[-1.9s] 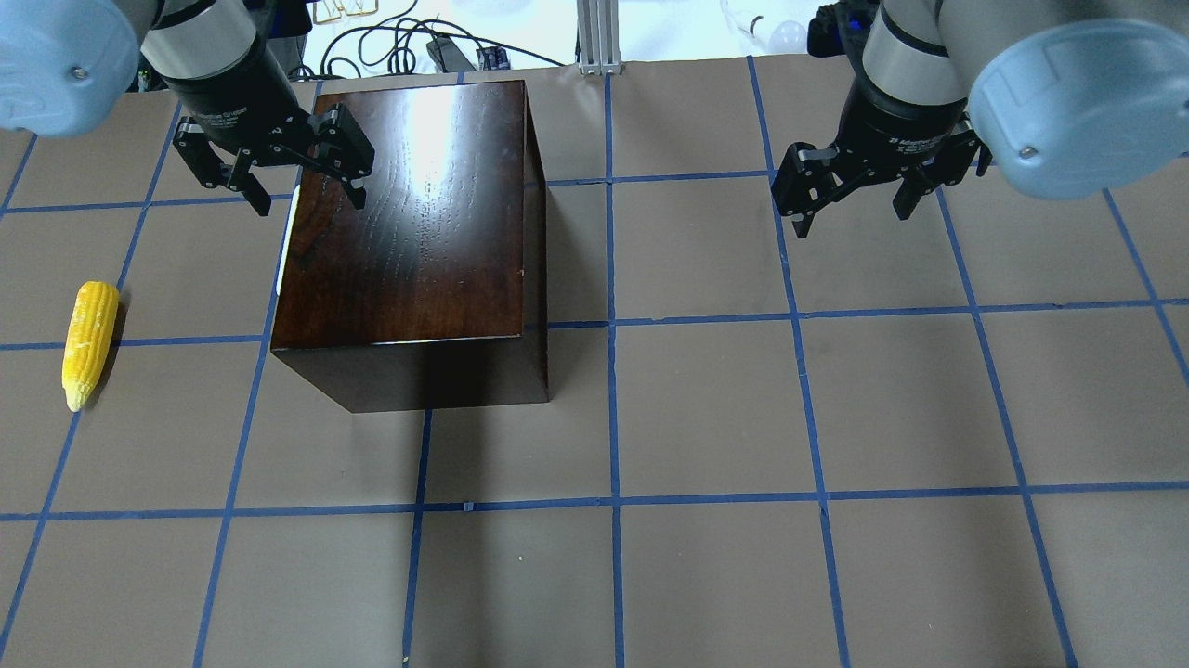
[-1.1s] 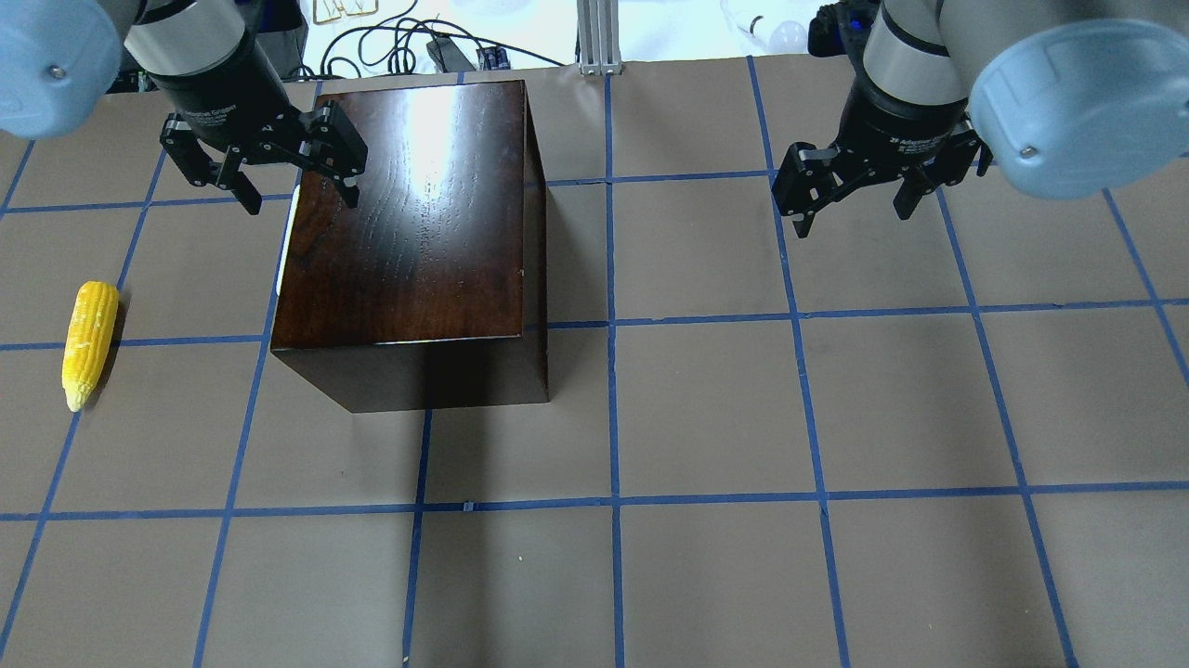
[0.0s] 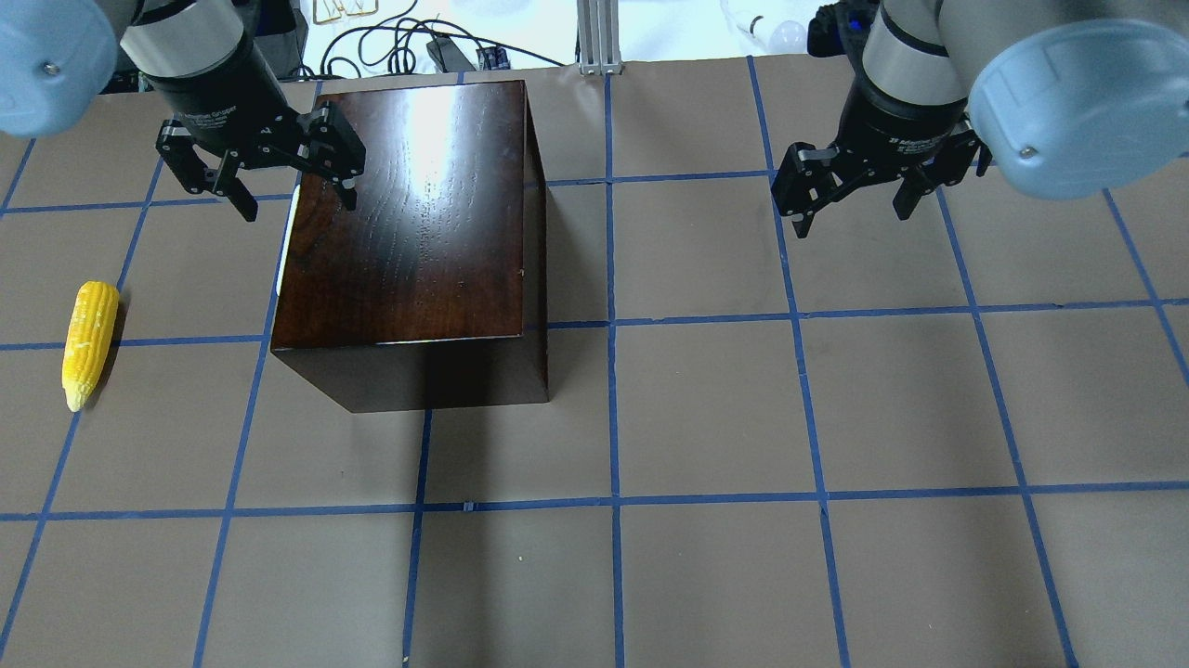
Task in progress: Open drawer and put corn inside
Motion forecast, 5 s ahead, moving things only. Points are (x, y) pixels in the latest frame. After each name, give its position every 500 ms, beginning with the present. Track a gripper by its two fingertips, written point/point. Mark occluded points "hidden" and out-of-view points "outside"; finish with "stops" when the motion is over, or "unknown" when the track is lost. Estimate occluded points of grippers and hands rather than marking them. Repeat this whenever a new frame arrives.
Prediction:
robot's left gripper: (260, 215)/(351, 205) (261, 215)/(352, 205) (262, 216)/(353, 205) (230, 206)/(322, 192) (166, 198)/(253, 184) (115, 206)/(192, 190) (121, 223)/(185, 213) (172, 234)/(225, 222) (211, 235)/(258, 220) (245, 224)/(288, 207) (253, 228)/(295, 212)

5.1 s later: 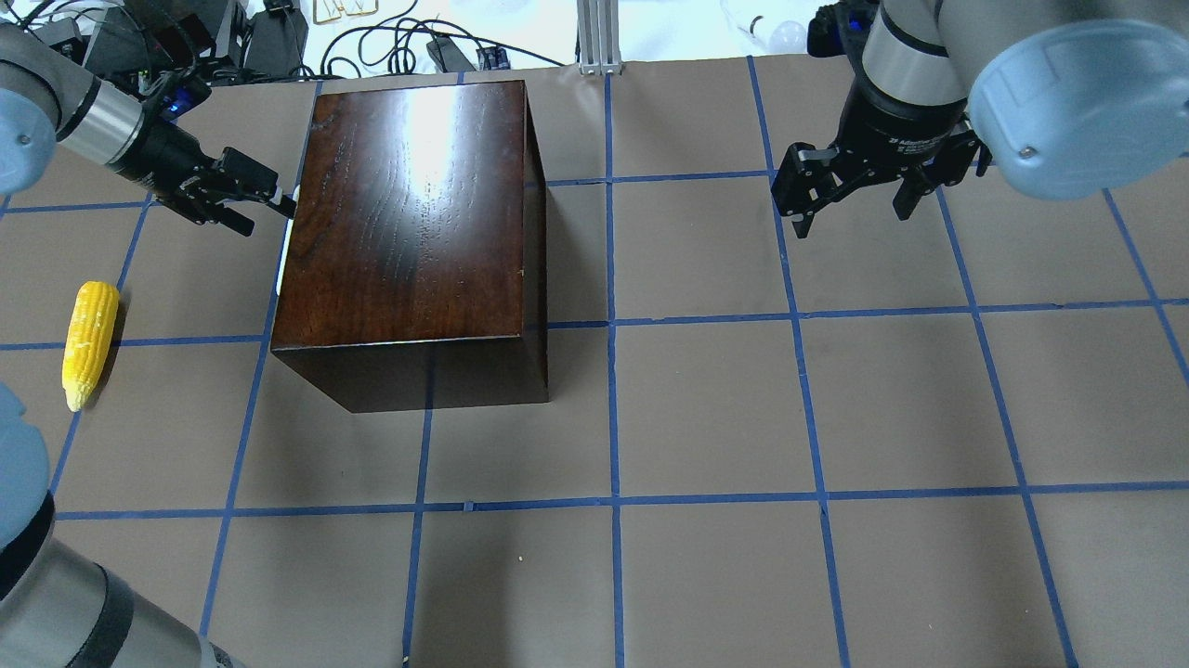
wooden drawer with white handle: (398, 243) (398, 243) (397, 243) (392, 243) (385, 243) (375, 244) (365, 245) (352, 246) (340, 247) (328, 248) (318, 249)
robot's left gripper: (255, 230)/(296, 213) (263, 242)/(305, 226) (261, 248)/(303, 234) (254, 247)/(297, 234) (248, 243)/(292, 231) (232, 244)/(278, 236) (226, 242)/(272, 235) (212, 244)/(258, 238) (199, 247)/(245, 240) (189, 249)/(235, 241) (181, 251)/(225, 244)

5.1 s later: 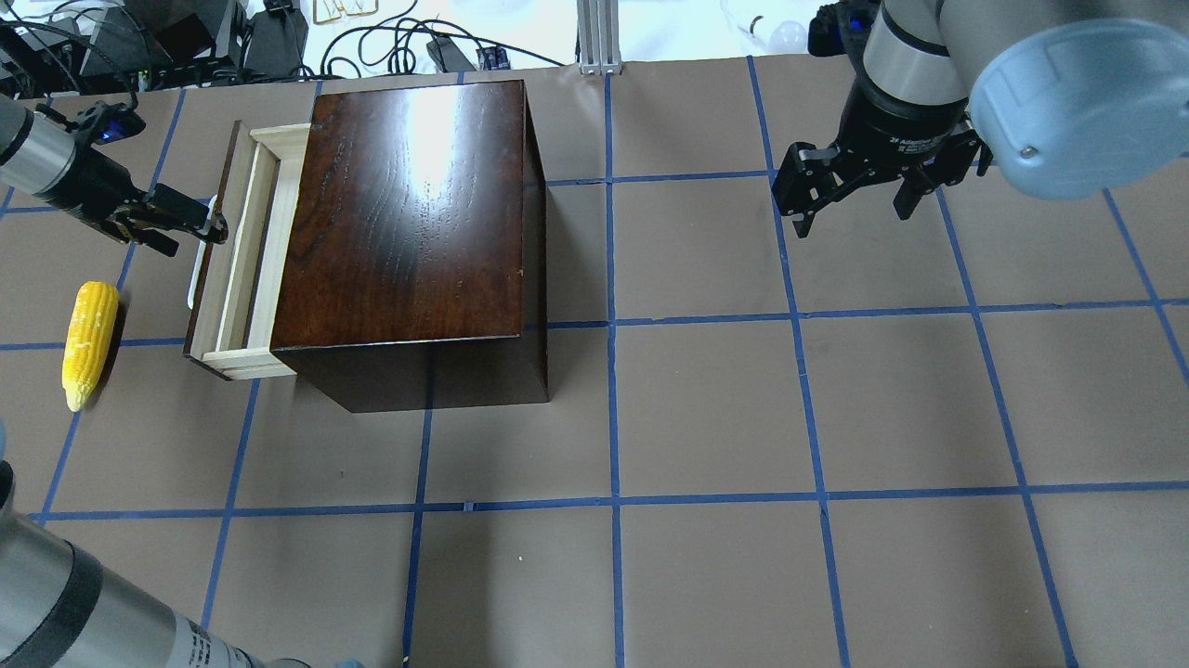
wooden drawer with white handle: (316, 249) (307, 247) (300, 248) stops
robot's left gripper: (178, 250)/(223, 243) (169, 243)/(213, 237) (164, 244)/(208, 238) (156, 246)/(199, 241) (143, 240)/(186, 233) (70, 250)/(121, 244) (35, 286)/(96, 278) (46, 310)/(106, 303) (63, 318)/(122, 312) (78, 323)/(119, 319) (75, 309)/(94, 308)

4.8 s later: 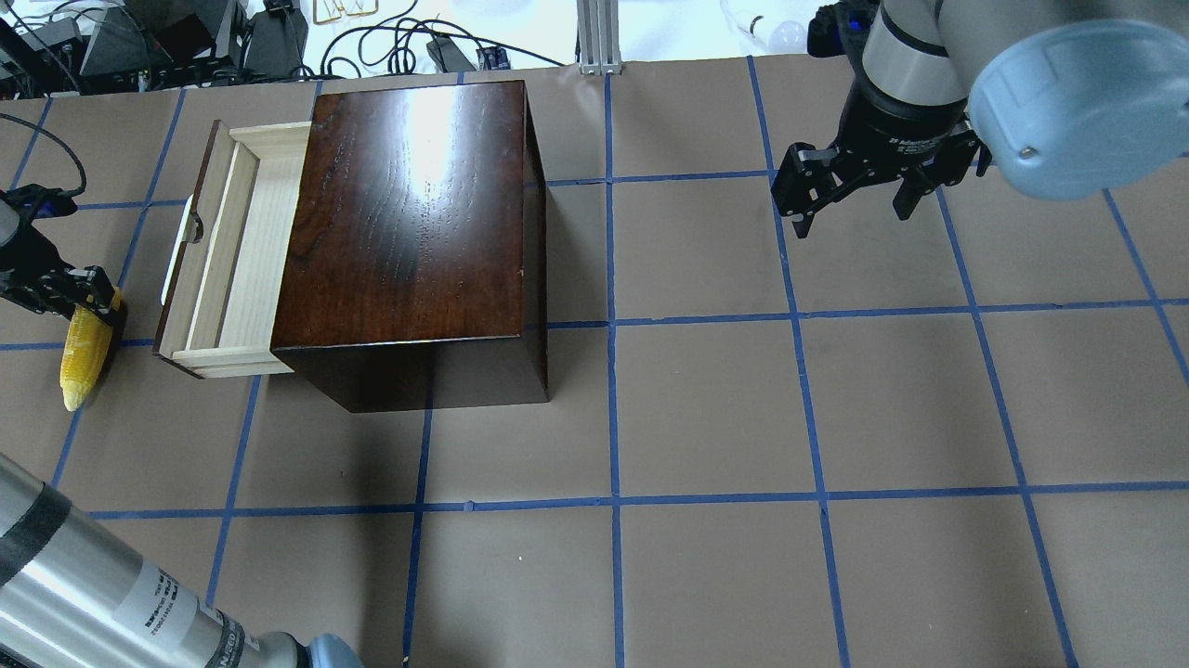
yellow corn cob: (87, 345) (43, 301) (17, 242) (66, 185) (158, 182) (209, 209) (240, 229) (257, 236) stops
robot's left gripper: (82, 319)/(106, 317) (46, 279)/(65, 280) (21, 206)/(39, 208) (75, 151)/(93, 154) (175, 147)/(193, 147) (214, 181)/(231, 180) (246, 205)/(262, 203) (262, 213)/(277, 211) (247, 213)/(291, 208) (227, 194)/(286, 188) (211, 158)/(283, 149)

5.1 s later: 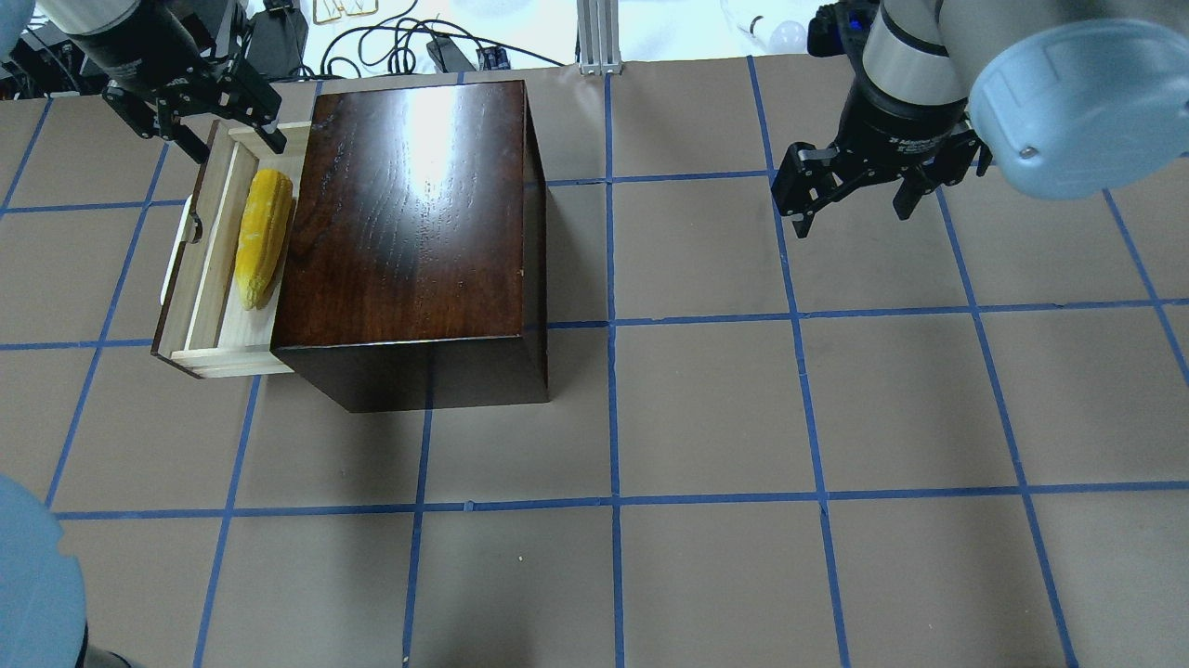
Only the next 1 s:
robot's left gripper: (215, 154)/(290, 143) (280, 164)/(364, 153) (279, 185)/(367, 181)

